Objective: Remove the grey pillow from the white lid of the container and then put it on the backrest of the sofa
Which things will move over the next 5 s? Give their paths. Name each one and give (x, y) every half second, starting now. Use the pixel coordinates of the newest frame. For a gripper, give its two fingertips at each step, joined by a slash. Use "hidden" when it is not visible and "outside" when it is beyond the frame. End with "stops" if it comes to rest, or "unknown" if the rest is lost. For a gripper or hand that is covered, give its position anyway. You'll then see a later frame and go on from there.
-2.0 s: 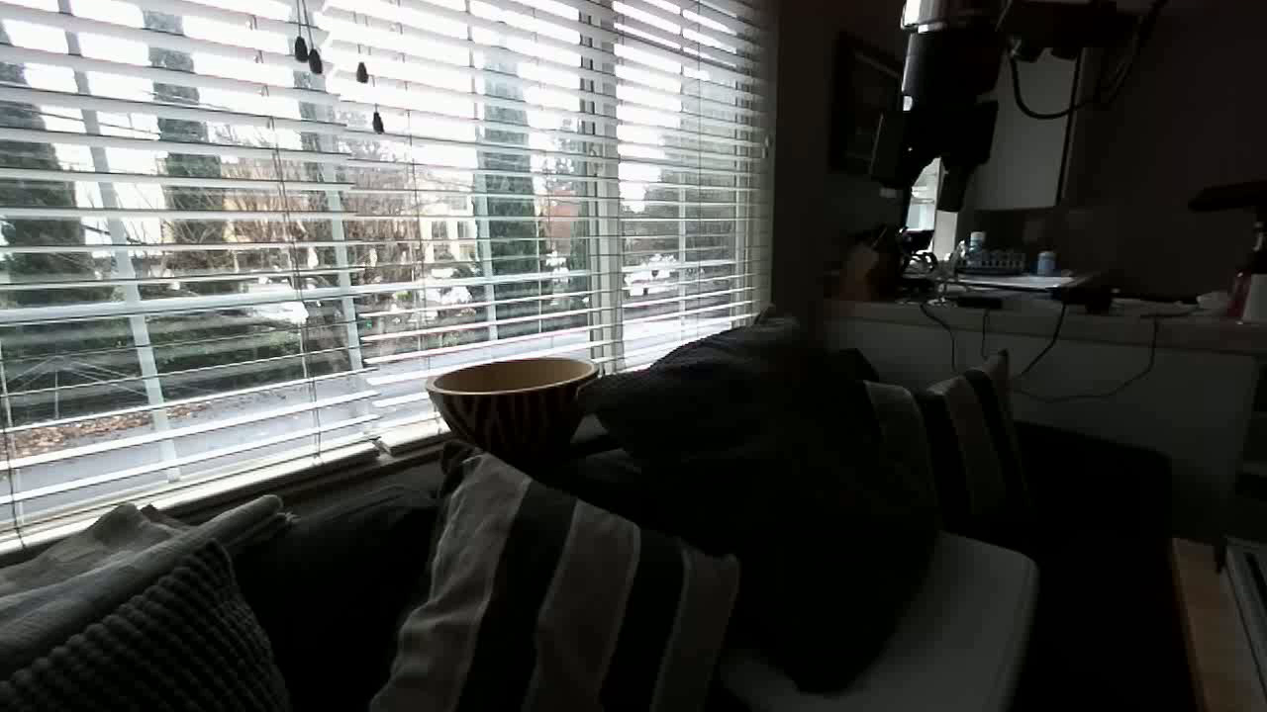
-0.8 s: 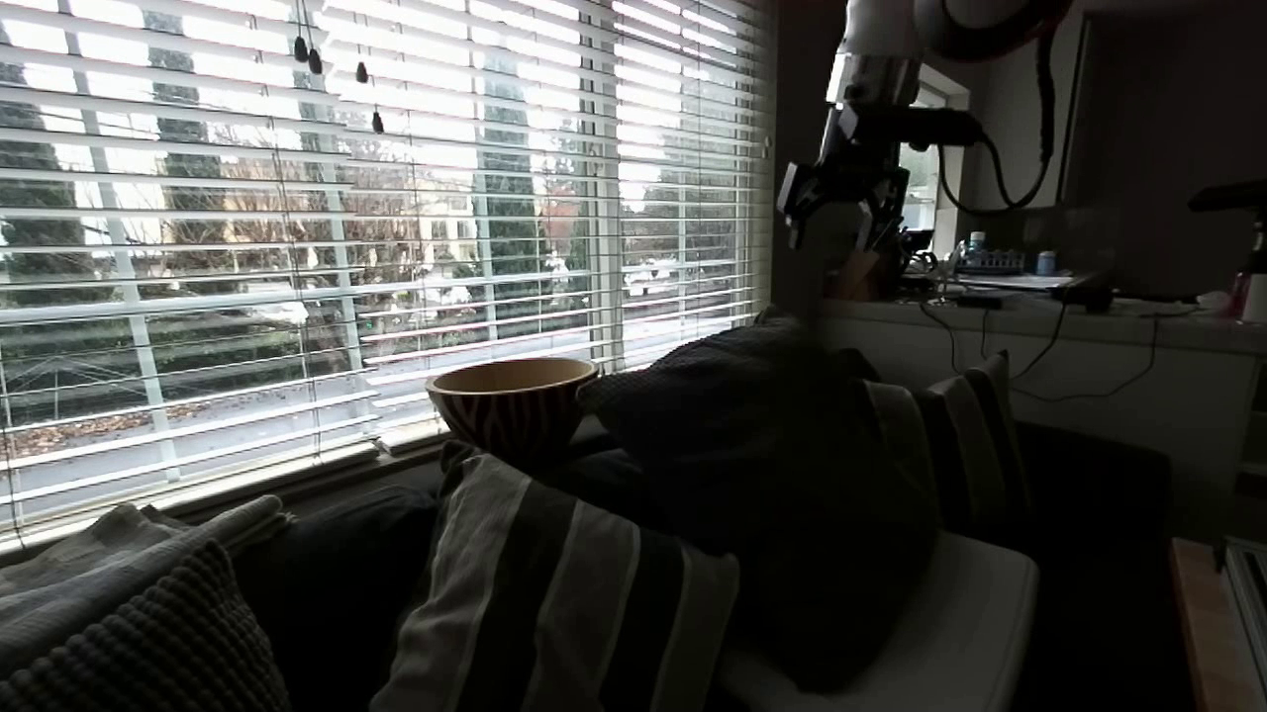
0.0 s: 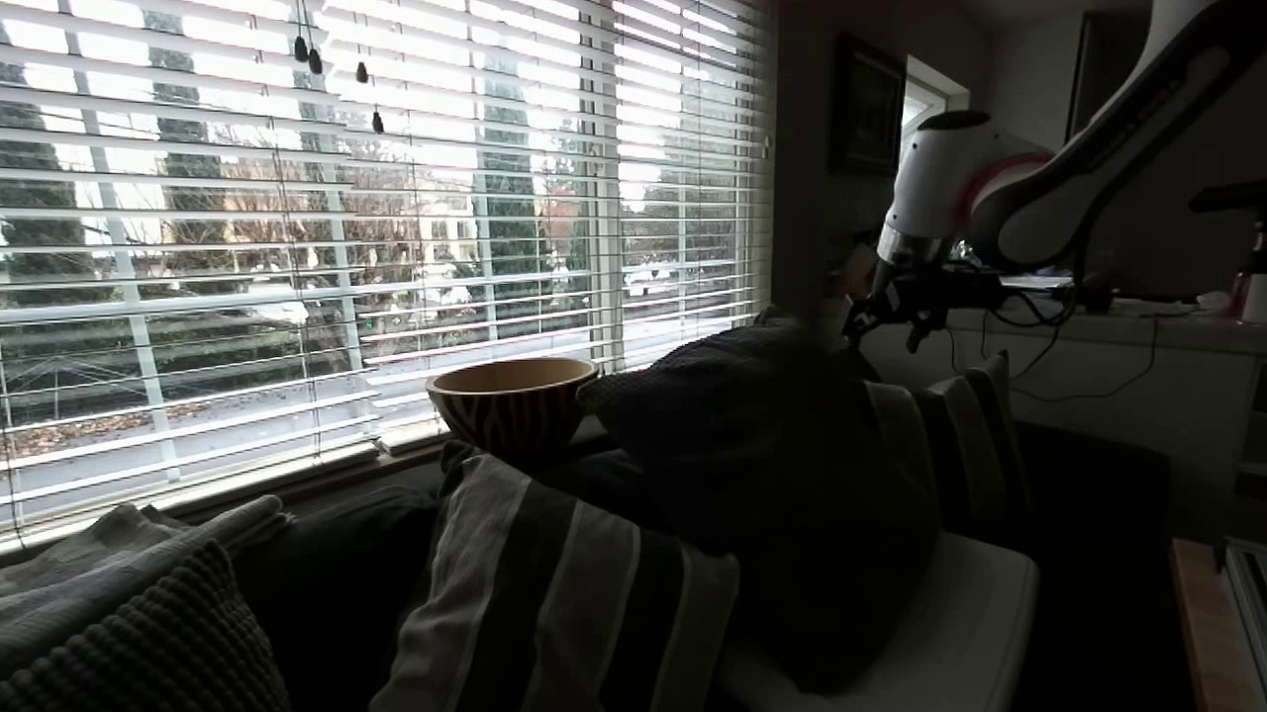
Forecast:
gripper: (906, 348)/(852, 352) (918, 358)/(864, 363) (909, 387)/(859, 394) (880, 437)/(844, 445) (860, 437)/(830, 447) (836, 433)/(808, 443) (819, 434)/(793, 444) (804, 447)/(787, 454) (793, 451)/(791, 451) (790, 434)/(790, 434) (797, 378)/(796, 378)

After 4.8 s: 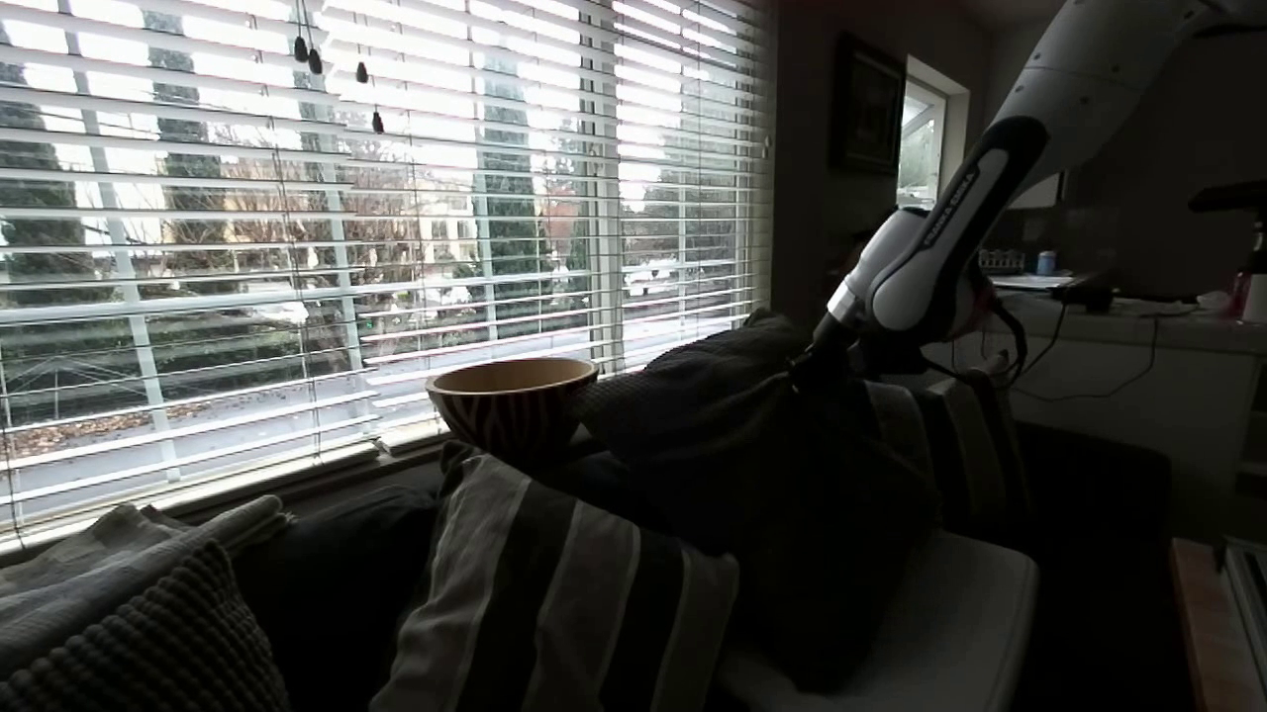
dark grey pillow: (780, 473) (782, 448) (788, 379) (794, 313) (791, 287) (786, 272) (786, 284) (777, 298) (757, 312) (754, 335) (754, 358)
gripper: (794, 404)/(793, 404) (798, 336)/(797, 336) (793, 266)/(792, 265) (797, 211)/(796, 211) (803, 176)/(803, 175) (778, 165)/(778, 165) (773, 186)/(772, 186) (773, 186)/(772, 185) (752, 209)/(751, 209) (728, 212)/(728, 212) (735, 224)/(734, 223)

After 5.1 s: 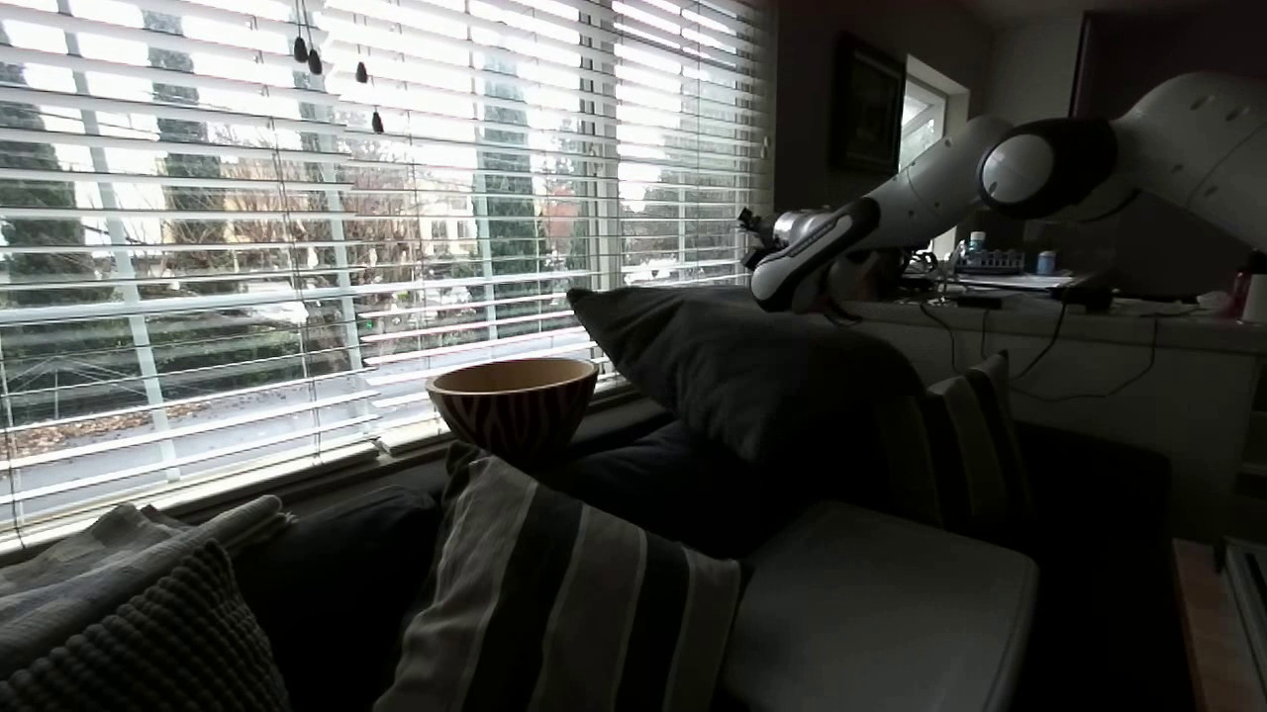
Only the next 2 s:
dark grey pillow: (754, 364) (744, 396) stops
gripper: (739, 227)/(735, 224) (761, 233)/(738, 220) (802, 240)/(767, 228) (839, 266)/(800, 258) (857, 307)/(818, 301)

